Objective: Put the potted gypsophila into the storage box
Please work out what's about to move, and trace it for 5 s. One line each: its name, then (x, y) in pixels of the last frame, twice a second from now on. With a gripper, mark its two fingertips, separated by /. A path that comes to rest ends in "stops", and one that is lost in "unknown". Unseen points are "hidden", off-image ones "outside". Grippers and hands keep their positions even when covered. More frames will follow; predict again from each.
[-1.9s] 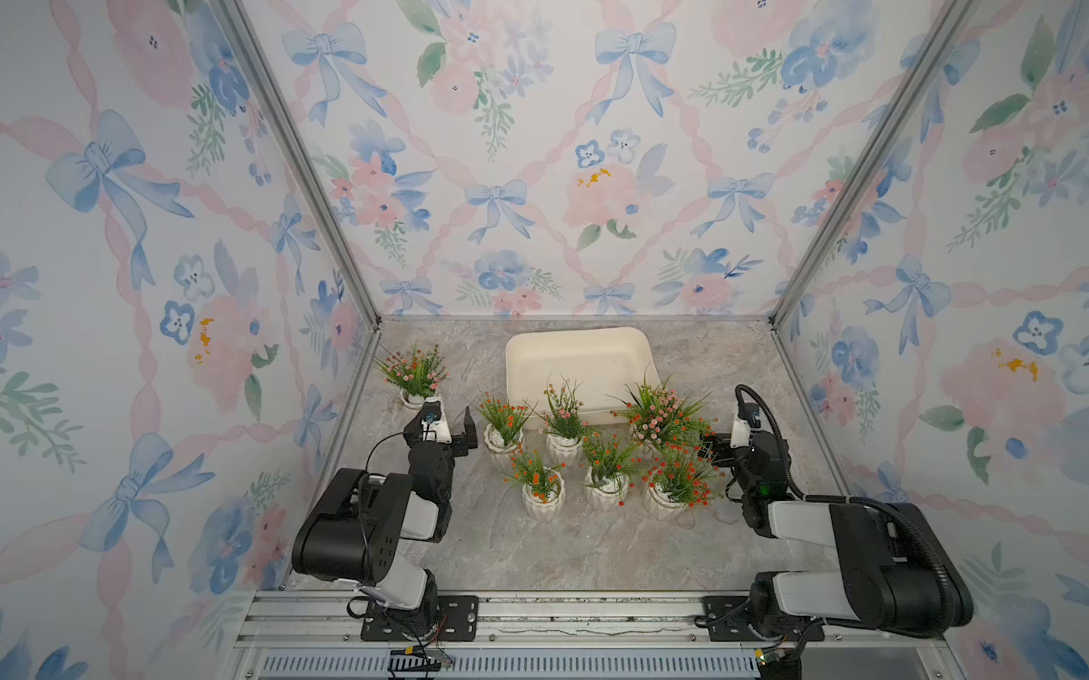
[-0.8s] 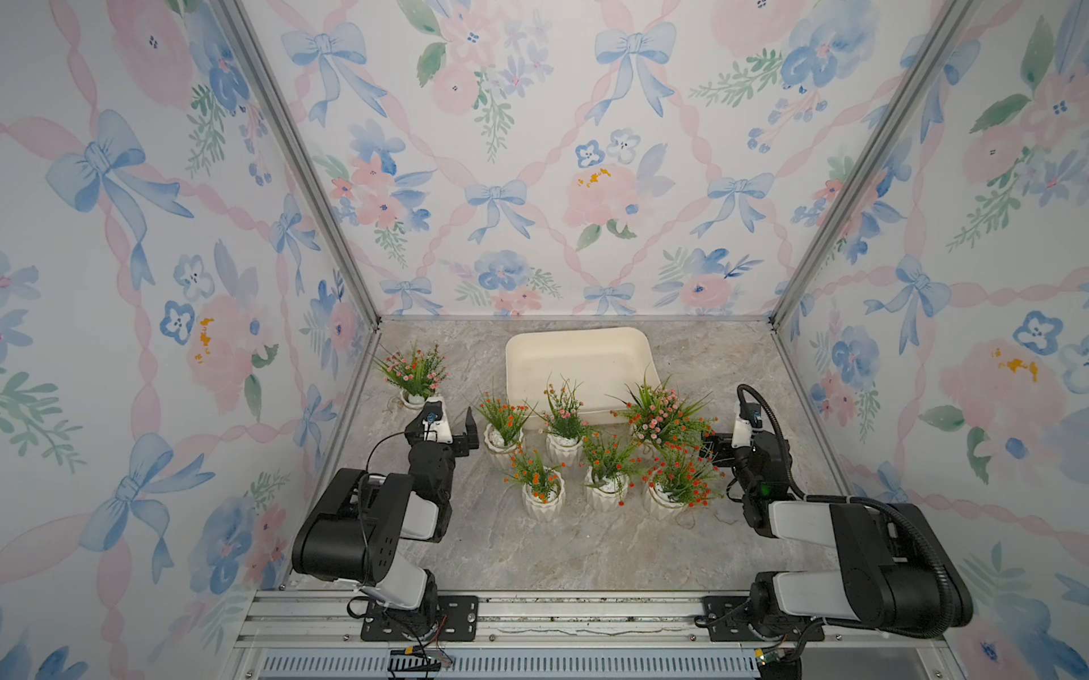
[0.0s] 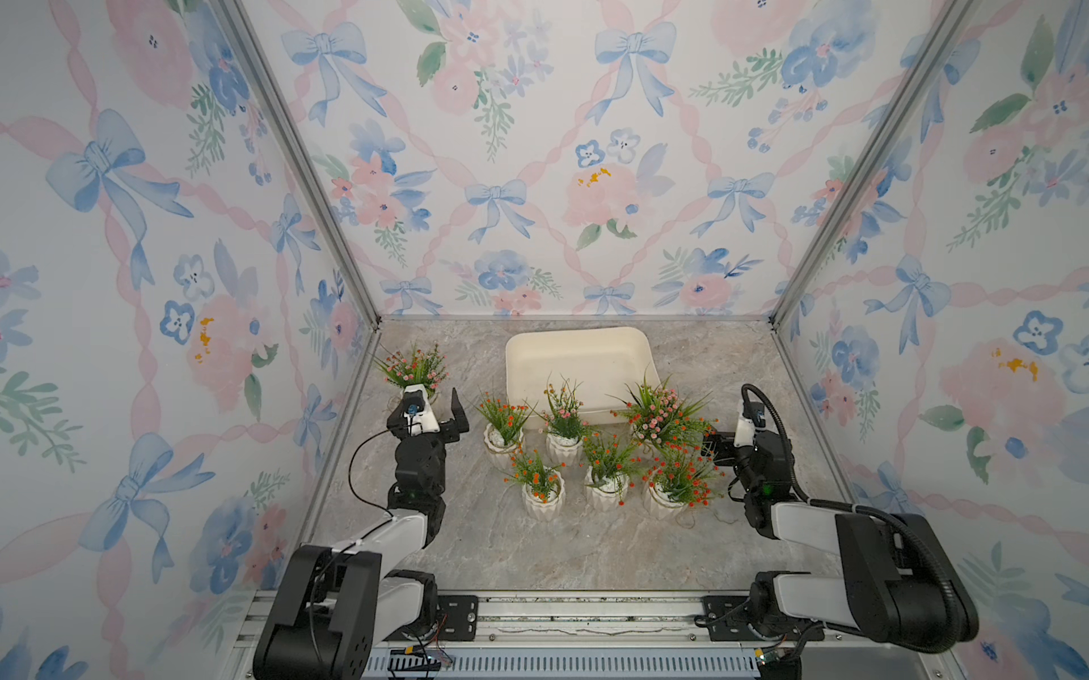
robot's left gripper: (409, 398)/(455, 391) (362, 370)/(409, 346) (339, 386)/(382, 352) (352, 427)/(379, 387) (369, 433)/(390, 397) (384, 437)/(403, 404) (390, 432)/(407, 401) (392, 429)/(407, 400) (397, 428)/(410, 401) stops
robot's right gripper: (705, 424)/(747, 426) (763, 374)/(814, 392) (760, 375)/(804, 400) (750, 386)/(793, 410) (753, 390)/(795, 416) (749, 393)/(789, 419) (742, 392)/(781, 417) (735, 394)/(775, 418) stops

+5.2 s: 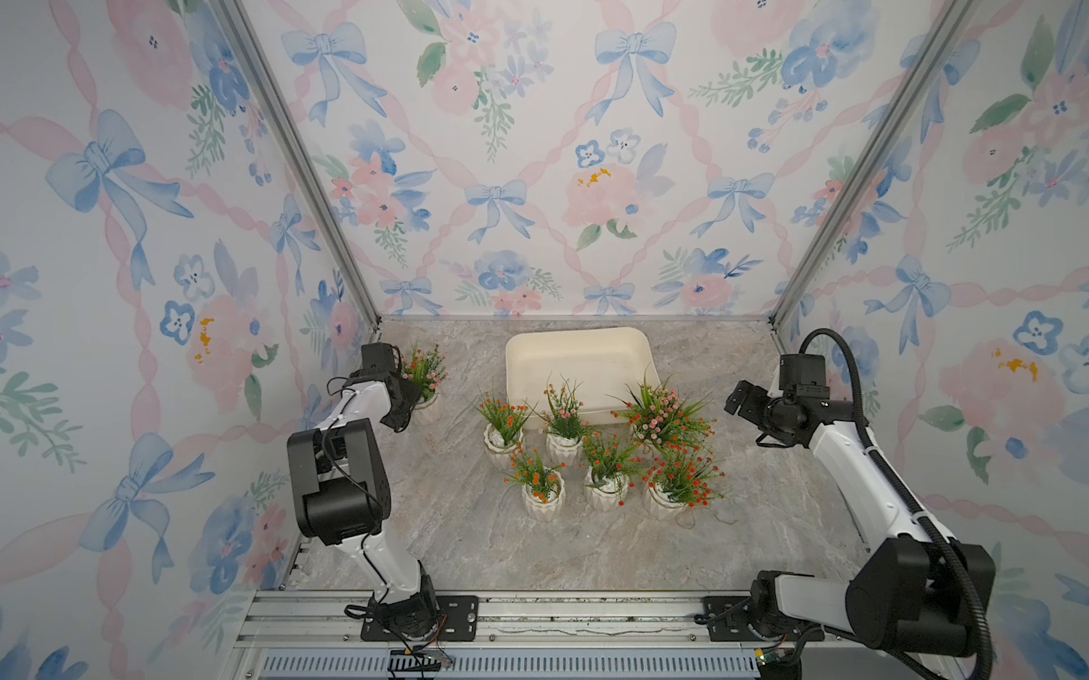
pink gypsophila in white pot: (415, 382) (415, 382) (415, 382) (414, 381) (412, 384) (413, 386) (431, 374) (472, 344) (517, 326) (536, 330) (538, 340)
robot's left gripper: (402, 421)/(413, 401) (404, 417)/(413, 400) (406, 412)/(413, 400) (406, 410)/(410, 402) (402, 411)/(405, 407) (403, 411)/(405, 409) (419, 400)/(421, 398) (453, 354)/(456, 353) (507, 333)/(510, 332) (520, 338)/(523, 338) (518, 345)/(521, 344)

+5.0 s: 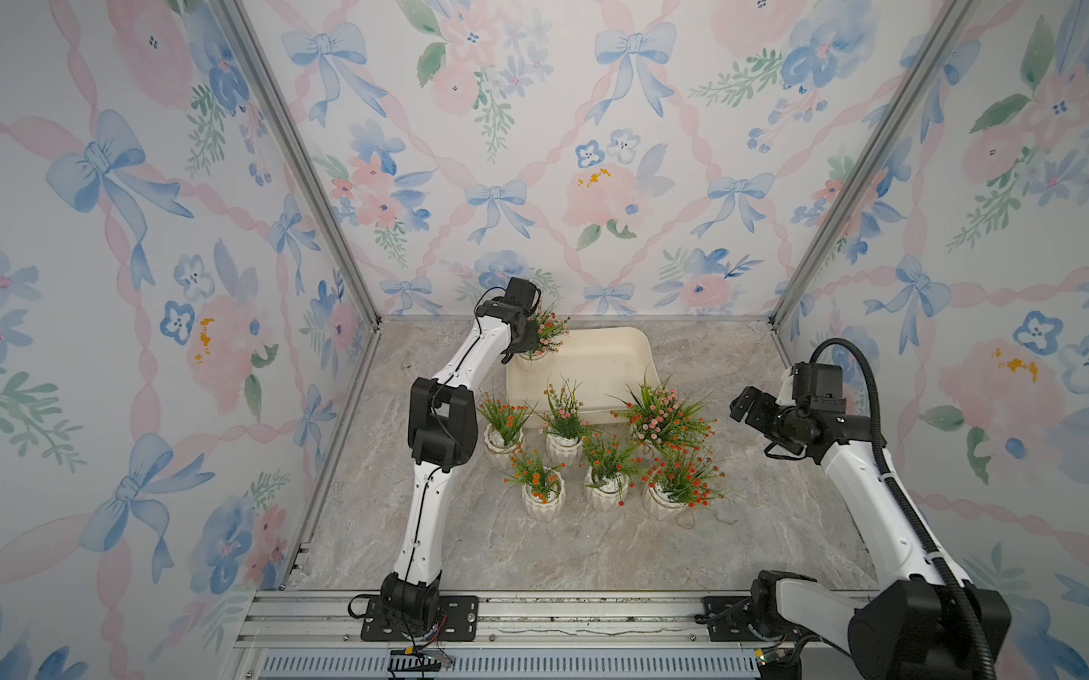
robot's left gripper: (518, 345)/(521, 344) (511, 349)/(513, 348) (506, 346)/(509, 345) (499, 340)/(517, 337) (471, 326)/(511, 319) (416, 349)/(460, 336) (415, 432)/(458, 415) (451, 459)/(485, 442) (468, 446)/(498, 432) (473, 447)/(496, 437) (475, 452)/(495, 443)
robot's right gripper: (733, 405)/(772, 428) (732, 407)/(771, 430) (730, 407)/(770, 430) (729, 407)/(769, 430) (725, 407)/(764, 430) (688, 381)/(727, 394) (618, 342)/(655, 347) (604, 353)/(640, 358) (620, 365)/(657, 371) (628, 373)/(665, 380) (629, 376)/(666, 383)

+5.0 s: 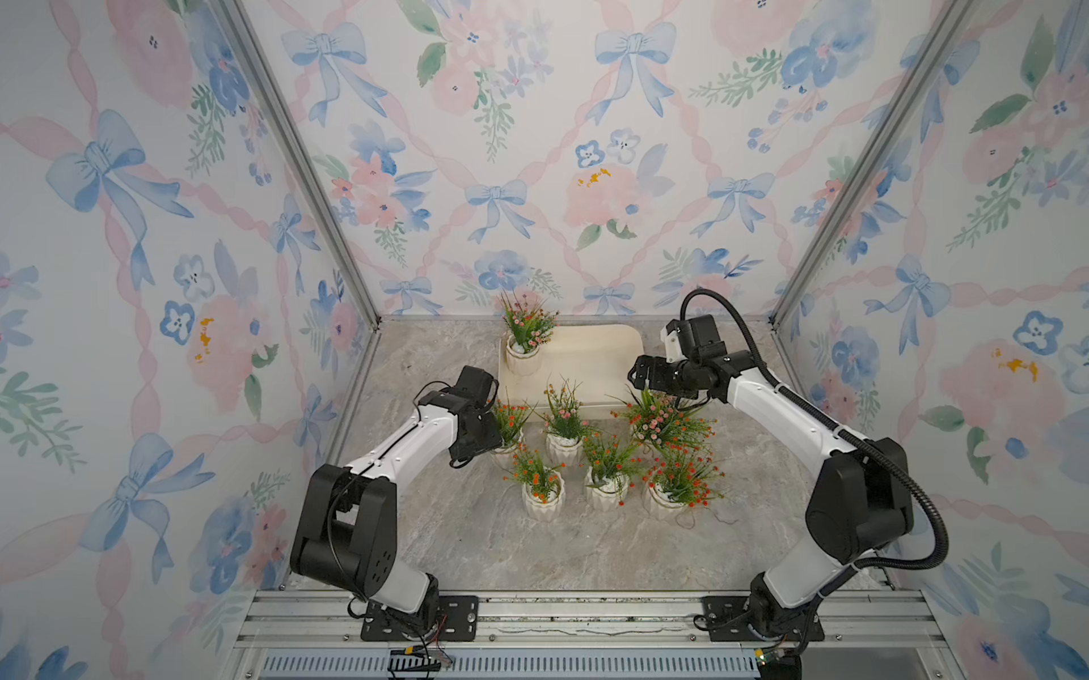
orange gypsophila in white pot: (504, 430) (504, 430) (504, 430) (503, 431) (502, 434) (503, 435) (500, 425) (509, 380) (519, 354) (527, 361) (526, 365)
robot's left gripper: (475, 452)/(495, 443) (479, 450)/(494, 443) (484, 447)/(494, 443) (485, 447)/(493, 444) (486, 448)/(489, 447) (486, 449)/(489, 448) (481, 437)/(484, 436) (488, 379)/(491, 378) (500, 357)/(503, 357) (515, 365)/(518, 365) (514, 369)/(517, 369)
robot's right gripper: (629, 376)/(666, 383) (632, 378)/(668, 386) (632, 379)/(668, 387) (632, 379)/(668, 388) (632, 381)/(668, 389) (632, 381)/(668, 389) (633, 380)/(669, 389) (644, 375)/(681, 385) (657, 374)/(695, 385) (665, 377)/(703, 388) (664, 381)/(702, 392)

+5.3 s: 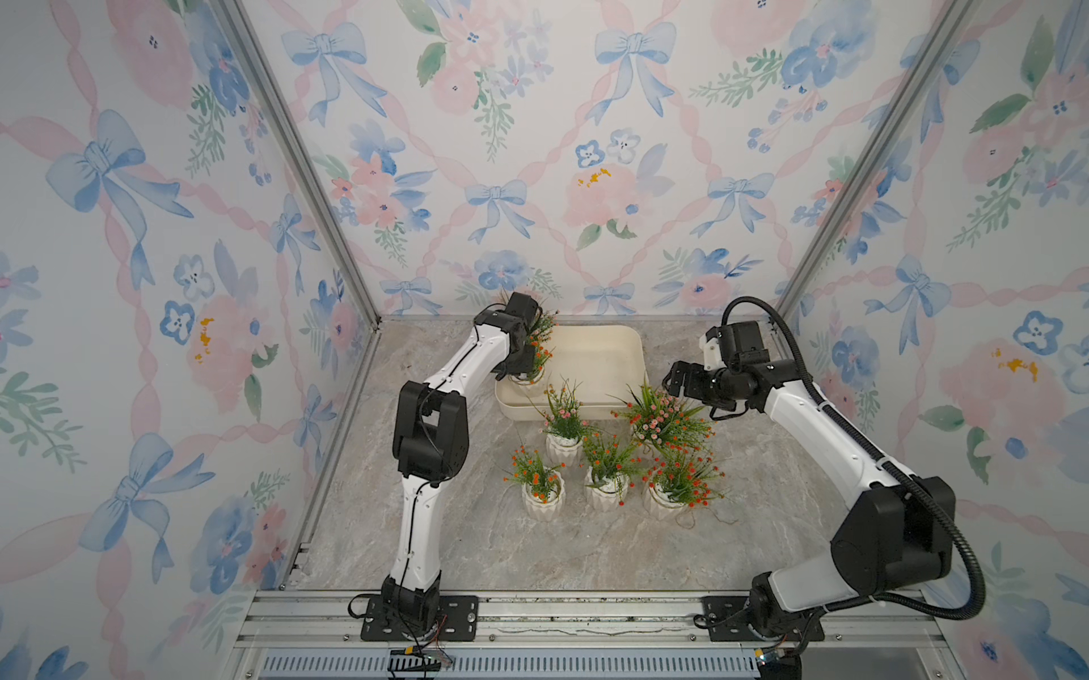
robot's left gripper: (511, 369)/(514, 370) (508, 372)/(510, 373) (505, 378)/(507, 378) (501, 381)/(503, 381) (497, 375)/(504, 376) (493, 374)/(508, 374) (473, 361)/(505, 359) (441, 364)/(485, 356) (419, 405)/(463, 393) (426, 435)/(466, 422) (449, 501)/(484, 481)
robot's right gripper: (664, 383)/(702, 394) (664, 387)/(702, 398) (663, 388)/(701, 399) (663, 388)/(701, 399) (663, 388)/(701, 399) (663, 388)/(701, 399) (663, 388)/(701, 399) (661, 370)/(701, 376) (588, 386)/(626, 376) (576, 416)/(613, 403) (621, 373)/(663, 373)

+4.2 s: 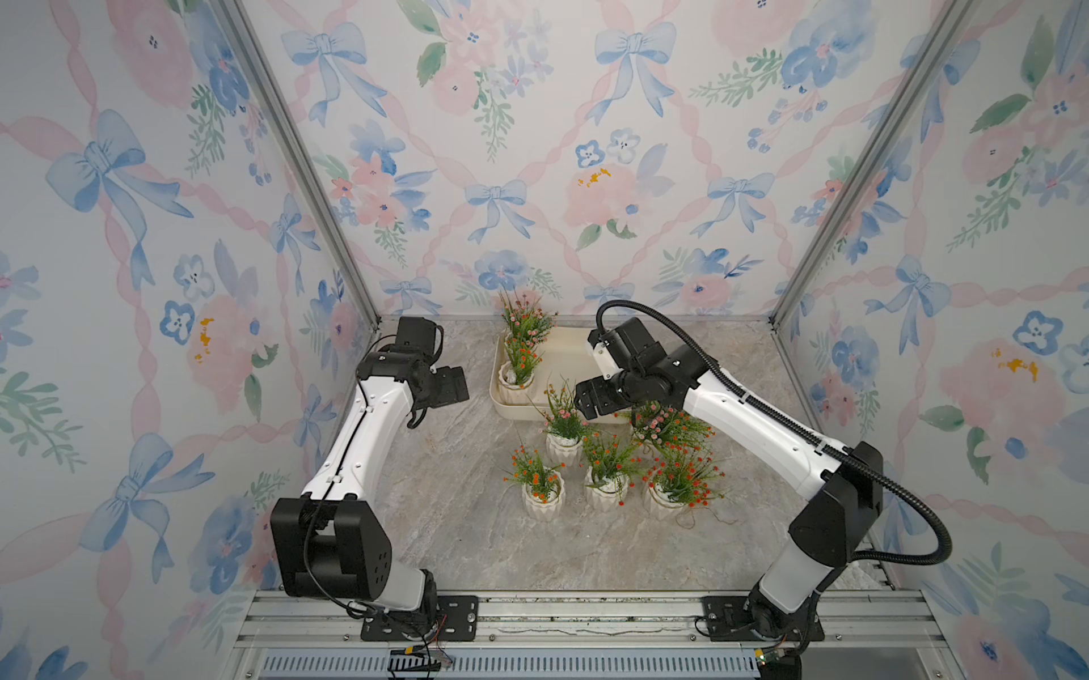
robot's left gripper: (417, 404)/(461, 392) (430, 467)/(468, 451) (460, 514)/(493, 492) (485, 529)/(521, 508) (492, 517)/(527, 494) (499, 510)/(531, 489) (502, 507)/(529, 490) (510, 505)/(529, 494) (515, 502)/(528, 495) (518, 500)/(522, 498) (517, 500)/(520, 498)
robot's right gripper: (576, 404)/(612, 392) (594, 396)/(633, 388) (654, 360)/(695, 370) (703, 374)/(739, 396) (709, 380)/(742, 404) stops

